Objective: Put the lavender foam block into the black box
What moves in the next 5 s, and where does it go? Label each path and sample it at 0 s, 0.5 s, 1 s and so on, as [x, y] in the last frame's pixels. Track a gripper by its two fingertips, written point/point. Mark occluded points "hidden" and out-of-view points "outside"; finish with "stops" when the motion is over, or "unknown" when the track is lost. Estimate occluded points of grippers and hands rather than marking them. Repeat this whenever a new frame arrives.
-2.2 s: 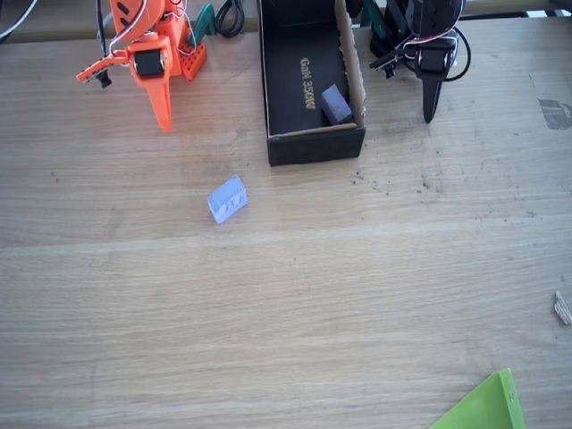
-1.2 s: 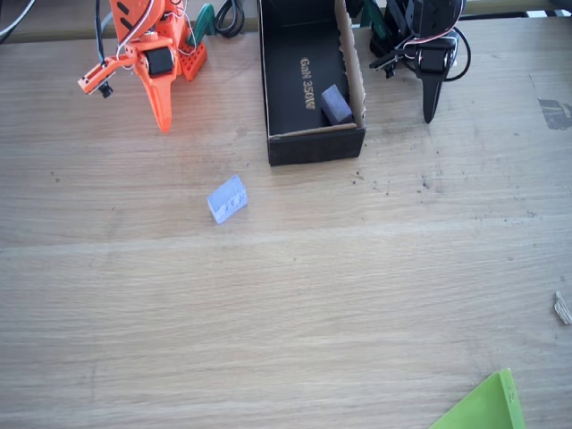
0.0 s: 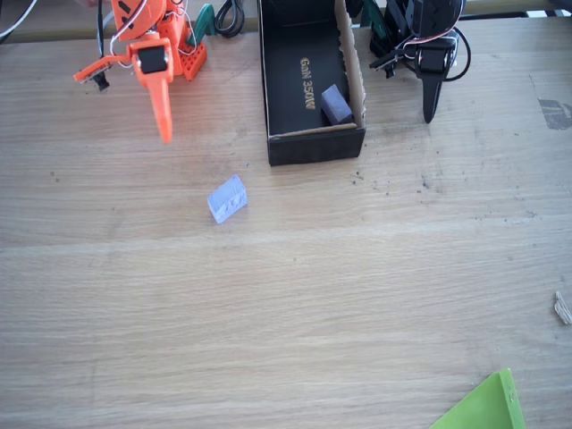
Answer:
left gripper: [168, 142]/[166, 139] [174, 121]/[171, 119] [165, 92]/[162, 89] [173, 83]/[166, 81] [194, 77]/[176, 76] [205, 76]/[181, 72] [214, 89]/[185, 79] [216, 105]/[188, 90] [211, 132]/[186, 109] [214, 158]/[189, 131] [221, 179]/[196, 150]

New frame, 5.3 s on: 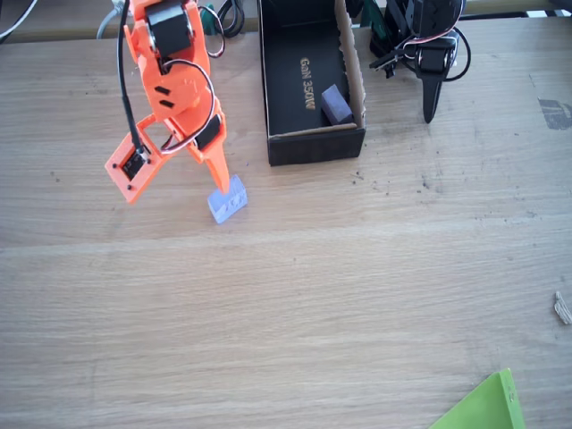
lavender foam block: [227, 199] [227, 199] [227, 199] [227, 199] [227, 199] [228, 203] [226, 203] [214, 132] [223, 88] [285, 52] [287, 85]
left gripper: [225, 192]/[200, 162] [230, 184]/[203, 156] [234, 192]/[213, 172] [242, 200]/[219, 182] [246, 208]/[222, 189] [245, 215]/[223, 197] [234, 207]/[223, 198] [221, 134]/[208, 124] [229, 91]/[214, 82] [297, 37]/[275, 37] [319, 12]/[289, 22]

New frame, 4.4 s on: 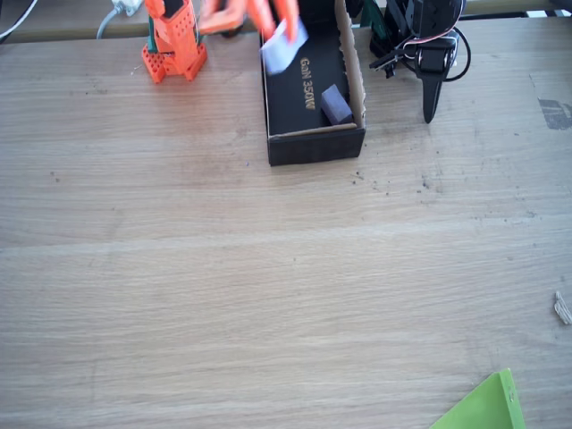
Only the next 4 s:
lavender foam block: [284, 46] [286, 78] [293, 108] [296, 114] stops
left gripper: [292, 42]/[272, 40] [314, 17]/[286, 25] [329, 0]/[296, 15] [324, 4]/[292, 19] outside [135, 99]/[134, 94] [154, 118]/[152, 114] [170, 133]/[168, 129] [176, 131]/[174, 128]

